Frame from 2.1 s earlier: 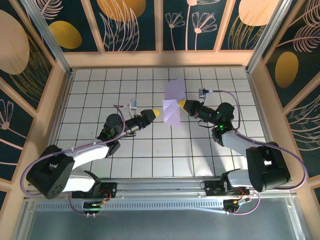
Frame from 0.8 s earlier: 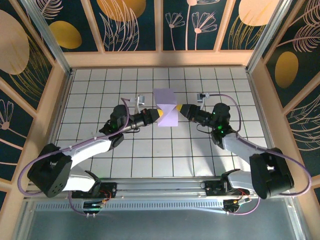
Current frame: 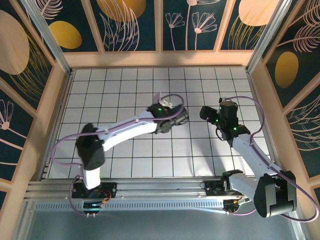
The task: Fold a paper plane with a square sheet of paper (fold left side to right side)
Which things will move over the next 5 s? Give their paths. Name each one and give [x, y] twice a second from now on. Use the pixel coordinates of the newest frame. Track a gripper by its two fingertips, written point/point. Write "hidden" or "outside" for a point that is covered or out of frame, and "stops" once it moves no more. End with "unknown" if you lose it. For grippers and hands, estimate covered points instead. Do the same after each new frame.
purple paper sheet: [157, 113] [154, 127] [158, 131] [158, 131] [158, 131] [158, 131] [159, 132] [161, 132] [165, 131] stops
robot's left gripper: [155, 120]/[155, 120] [154, 130]/[154, 130] [161, 136]/[167, 138] [164, 125]/[174, 124] [143, 120]/[152, 115] [139, 119]/[148, 113] [138, 120]/[146, 114] [143, 127]/[150, 123] [147, 137]/[153, 134] [154, 137]/[158, 135] [156, 136]/[159, 134]
robot's right gripper: [204, 110]/[217, 115] [210, 113]/[223, 118] [208, 114]/[220, 119] [201, 118]/[209, 122] [177, 131]/[180, 133] [166, 133]/[166, 133] [166, 134]/[166, 134] [170, 133]/[170, 133] stops

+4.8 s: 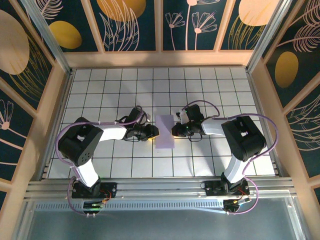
robot's left gripper: [155, 136]/[159, 134] [157, 136]/[161, 134] [158, 135]/[158, 135] [159, 134]/[159, 134] [158, 135]/[158, 135] [158, 135]/[158, 135] [158, 135]/[158, 135] [157, 136]/[158, 135] [142, 126]/[148, 122] [145, 119]/[149, 117] [155, 121]/[158, 120]
robot's right gripper: [172, 133]/[172, 133] [172, 134]/[172, 134] [173, 133]/[176, 133] [168, 136]/[175, 132] [159, 152]/[164, 142] [160, 153]/[165, 142] [160, 146]/[163, 141] [162, 144]/[162, 144] [163, 145]/[163, 145] [164, 144]/[164, 144] [166, 146]/[166, 146]

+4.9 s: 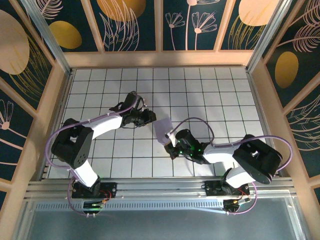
robot's left gripper: [153, 120]/[156, 119] [163, 128]/[165, 128] stops
robot's right gripper: [166, 146]/[166, 146] [165, 147]/[165, 146] [165, 146]/[165, 146] [165, 145]/[165, 145] [168, 143]/[168, 143] [170, 141]/[170, 141] stops

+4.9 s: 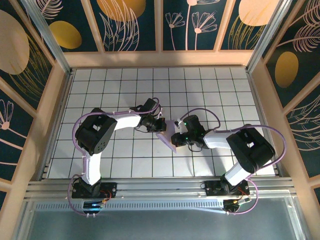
robot's left gripper: [165, 130]/[165, 130] [161, 123]/[163, 123] [161, 135]/[161, 135] [165, 138]/[165, 138] stops
robot's right gripper: [171, 140]/[172, 140] [171, 140]/[171, 140] [171, 140]/[171, 140] [171, 140]/[171, 140] [171, 140]/[171, 140] [171, 140]/[171, 140] [171, 140]/[171, 140] [172, 133]/[176, 133] [172, 145]/[172, 145] [173, 148]/[173, 148] [173, 149]/[173, 149]

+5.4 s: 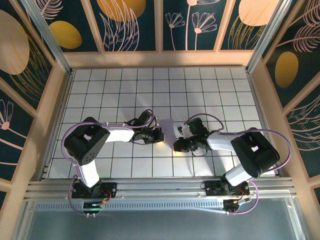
robot's left gripper: [163, 139]/[163, 139] [163, 137]/[163, 137] [169, 143]/[169, 143] [169, 145]/[169, 145] [170, 144]/[170, 144] [168, 144]/[168, 144] [165, 141]/[165, 141] [159, 137]/[159, 137] [150, 133]/[150, 133] [163, 136]/[163, 136] [162, 139]/[162, 139]

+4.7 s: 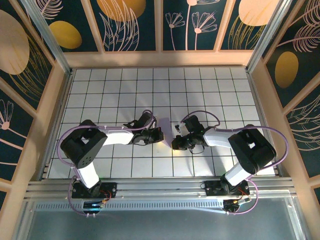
robot's left gripper: [163, 138]/[163, 138] [162, 139]/[162, 139] [162, 139]/[162, 139] [162, 138]/[162, 138] [162, 138]/[162, 138] [162, 138]/[162, 138] [162, 138]/[162, 138] [163, 138]/[163, 138] [152, 123]/[156, 121] [145, 127]/[150, 123] [149, 130]/[154, 125]
robot's right gripper: [173, 148]/[173, 148] [173, 147]/[173, 147] [169, 147]/[169, 147] [171, 150]/[171, 150] [177, 154]/[177, 154] [173, 148]/[173, 148] [174, 150]/[174, 150] [180, 148]/[180, 148] [173, 135]/[178, 135] [169, 135]/[171, 134] [169, 131]/[169, 131]

